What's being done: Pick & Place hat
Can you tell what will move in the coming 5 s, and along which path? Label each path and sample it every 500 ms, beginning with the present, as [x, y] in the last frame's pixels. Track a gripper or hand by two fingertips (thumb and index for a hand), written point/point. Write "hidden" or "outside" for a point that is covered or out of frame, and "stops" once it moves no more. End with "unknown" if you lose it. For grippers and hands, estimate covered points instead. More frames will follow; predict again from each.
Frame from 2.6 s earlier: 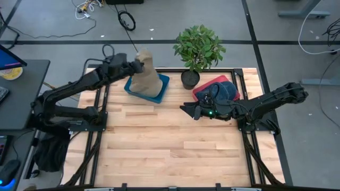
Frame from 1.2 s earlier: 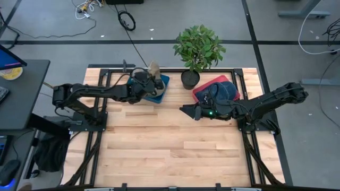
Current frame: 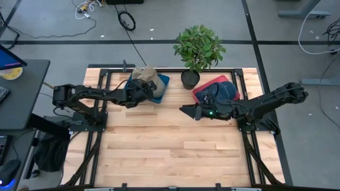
robot's left gripper: [147, 83]/[147, 83] [142, 81]/[145, 80] [142, 74]/[146, 74] [145, 67]/[149, 69] [145, 74]/[149, 77] [136, 75]/[140, 77] [138, 71]/[142, 75] [142, 68]/[142, 69] [146, 88]/[146, 88] [133, 93]/[133, 93] [132, 105]/[132, 105]

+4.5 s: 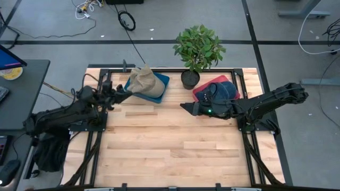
robot's left gripper: [133, 93]/[133, 93] [132, 105]/[132, 105] [120, 99]/[120, 99] [124, 100]/[124, 100] [129, 102]/[129, 102] [129, 106]/[129, 106] [131, 109]/[131, 109] stops
robot's right gripper: [180, 104]/[185, 104] [180, 104]/[185, 104] [180, 106]/[184, 106] [180, 105]/[184, 105] [180, 104]/[185, 106] [181, 105]/[185, 105] [185, 110]/[185, 110] [194, 101]/[194, 101] [195, 99]/[195, 99] [207, 102]/[207, 102] [220, 107]/[220, 106]

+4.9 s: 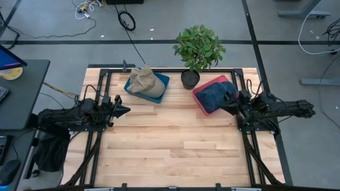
robot's right gripper: [218, 106]/[218, 106] [228, 106]/[227, 106] [227, 107]/[227, 107] [221, 109]/[220, 109] [217, 109]/[217, 109] [214, 110]/[214, 110] [212, 112]/[212, 112] [213, 112]/[213, 111] [213, 115]/[213, 114] stops

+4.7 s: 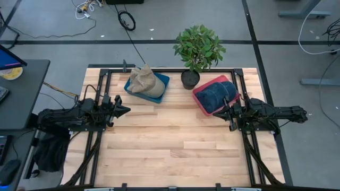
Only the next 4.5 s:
human hand: outside outside [10, 183]/[1, 186] [14, 179]/[1, 177] [15, 177]/[3, 171] [15, 177]/[5, 167] stops

